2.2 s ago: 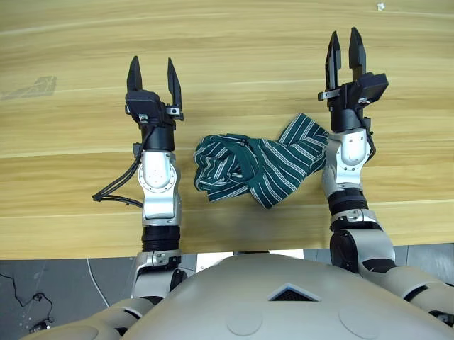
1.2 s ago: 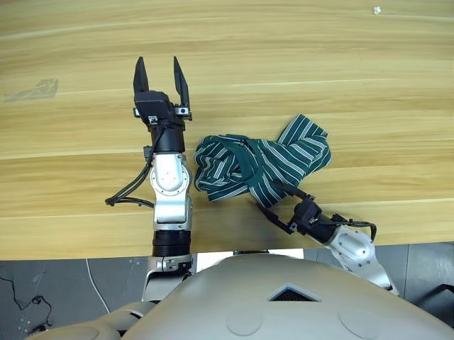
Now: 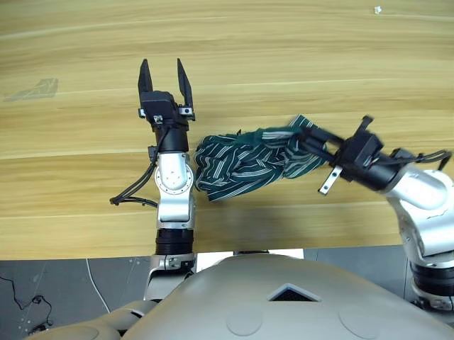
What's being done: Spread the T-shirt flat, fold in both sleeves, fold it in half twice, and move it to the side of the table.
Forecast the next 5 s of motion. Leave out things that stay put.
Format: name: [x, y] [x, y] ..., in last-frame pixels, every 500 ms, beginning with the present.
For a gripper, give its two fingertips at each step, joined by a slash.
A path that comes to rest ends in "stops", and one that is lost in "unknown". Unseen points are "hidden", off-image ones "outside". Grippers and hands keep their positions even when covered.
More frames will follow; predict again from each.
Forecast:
green striped T-shirt: [255, 157] [278, 124] [275, 129] [273, 134] [272, 135] [272, 134] [272, 132] [267, 117] [259, 93] [251, 69] [252, 58]
left gripper: [145, 59]/[178, 58] [165, 83]/[196, 97] [189, 90]/[210, 111] [213, 98]/[224, 125] [226, 102]/[232, 127] [231, 105]/[236, 121] [237, 108]/[239, 115] outside outside outside outside
right gripper: [298, 140]/[302, 130] [343, 53]/[348, 40] [332, 60]/[334, 47] [320, 66]/[321, 53] [316, 67]/[317, 55] [317, 65]/[318, 53] [318, 63]/[320, 51] outside outside outside outside

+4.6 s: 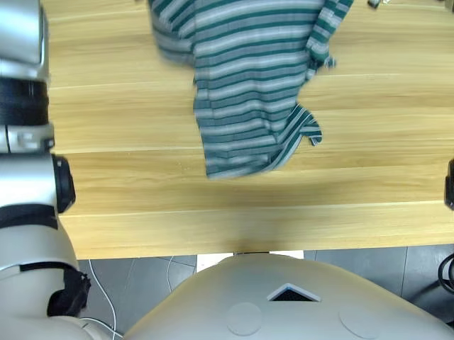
green striped T-shirt: [250, 64] [252, 57] [255, 64] [258, 93] [261, 122] [262, 139] [261, 139] [258, 143] [251, 145] stops
left gripper: outside outside [190, 82]/[193, 79] [194, 139]/[200, 122] [198, 197]/[208, 165] [196, 217]/[204, 176] [185, 182]/[185, 139] [193, 182]/[194, 140] [172, 177]/[170, 137] [106, 131]/[79, 84] [101, 116]/[109, 94]
right gripper: outside outside [310, 87]/[312, 85] [313, 134]/[317, 141] [315, 181]/[321, 197] [320, 194]/[325, 206] [327, 158]/[330, 144] [330, 136]/[332, 112] [328, 128]/[332, 103] [330, 108]/[339, 81] [367, 38]/[398, 27]

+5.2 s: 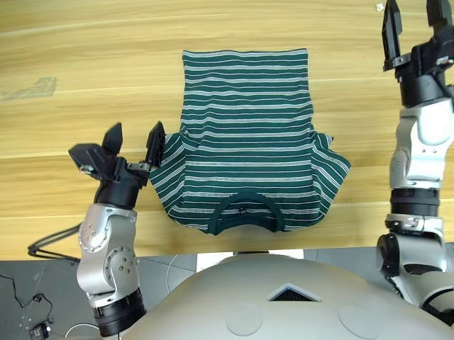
left gripper: [120, 123]/[160, 121] [142, 174]/[166, 166] [151, 176]/[165, 171] [158, 167]/[163, 165] [179, 160]/[184, 161] [215, 172]/[220, 174] [174, 154]/[181, 155] [114, 129]/[124, 127] [83, 114]/[94, 111] [94, 115]/[106, 112] [105, 116]/[117, 114]
right gripper: [390, 0]/[434, 0] [402, 6]/[438, 3] [400, 1]/[437, 0] [396, 2]/[433, 0] [392, 6]/[429, 2] [390, 11]/[426, 6] [373, 61]/[401, 58] [352, 123]/[371, 121] [332, 160]/[343, 159] [313, 160]/[320, 159] [293, 161]/[298, 158]

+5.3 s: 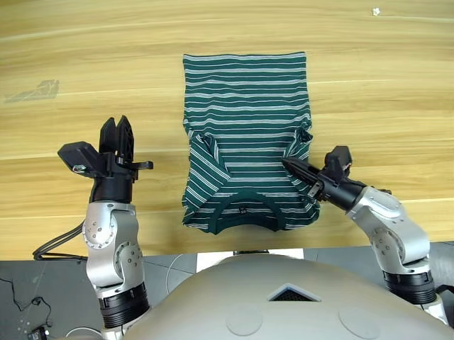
green striped T-shirt: [248, 142] [247, 142] [246, 142] [246, 142] [246, 142] [246, 142] [246, 144] [244, 150] [249, 171] [252, 172] [251, 156]
left gripper: [112, 117]/[124, 115] [120, 118]/[132, 117] [130, 118]/[141, 118] [149, 139]/[156, 134] [178, 187]/[175, 170] [195, 206]/[197, 192] [195, 209]/[197, 204] [186, 217]/[187, 212] [169, 239]/[169, 232] [162, 223]/[162, 216] [173, 159]/[172, 153]
right gripper: [282, 161]/[284, 158] [275, 166]/[278, 163] [265, 179]/[270, 172] [282, 187]/[291, 168] [329, 181]/[339, 153] [312, 213]/[309, 194] [311, 215]/[308, 203] [318, 215]/[316, 208] [348, 224]/[346, 216] [354, 206]/[352, 197] [335, 146]/[336, 138]

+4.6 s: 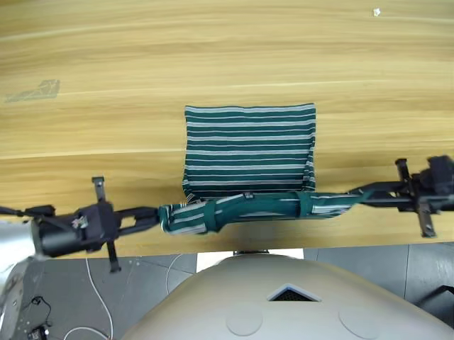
green striped T-shirt: [253, 171] [251, 152] [250, 142] [250, 140] [262, 135] [280, 161] [276, 154] [271, 143] stops
left gripper: [162, 218]/[162, 211] [176, 145]/[174, 138] [145, 96]/[152, 95] [123, 75]/[138, 78] [151, 78]/[166, 83] [155, 90]/[170, 95] [175, 102]/[189, 107] [185, 104]/[198, 109] [203, 138]/[212, 136] [224, 182]/[228, 169] [233, 202]/[235, 186]
right gripper: [353, 200]/[352, 192] [330, 133]/[332, 125] [326, 90]/[333, 80] [298, 111]/[306, 96] [296, 118]/[297, 102] [313, 186]/[313, 176] [294, 197]/[292, 184] [275, 178]/[273, 160] [289, 183]/[288, 163] [312, 195]/[312, 175] [318, 202]/[318, 183]

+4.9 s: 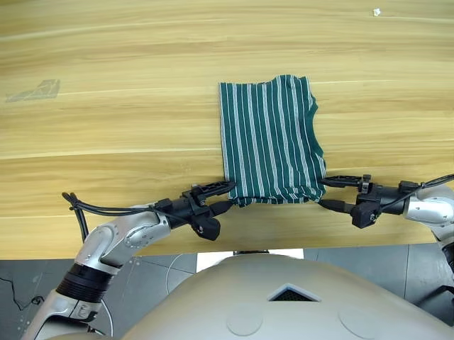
green striped T-shirt: [272, 142] [272, 142] [271, 145] [267, 163] [267, 169] [263, 158] [260, 152] [260, 152] [264, 139] [331, 119] [373, 124]
left gripper: [233, 203]/[236, 184] [233, 202]/[235, 192] [231, 205]/[232, 202] [221, 226]/[221, 223] [207, 202]/[208, 199] [203, 144]/[203, 141] [190, 95]/[184, 85] [134, 55]/[144, 55] [144, 66]/[158, 69] [151, 85]/[165, 87] [154, 83]/[167, 84]
right gripper: [318, 203]/[319, 181] [317, 201]/[316, 188] [318, 201]/[316, 194] [327, 206]/[326, 199] [331, 183]/[331, 176] [316, 146]/[317, 139] [311, 115]/[316, 100] [263, 136]/[267, 115] [244, 130]/[248, 114] [324, 102]/[337, 96] [409, 14]/[434, 8]

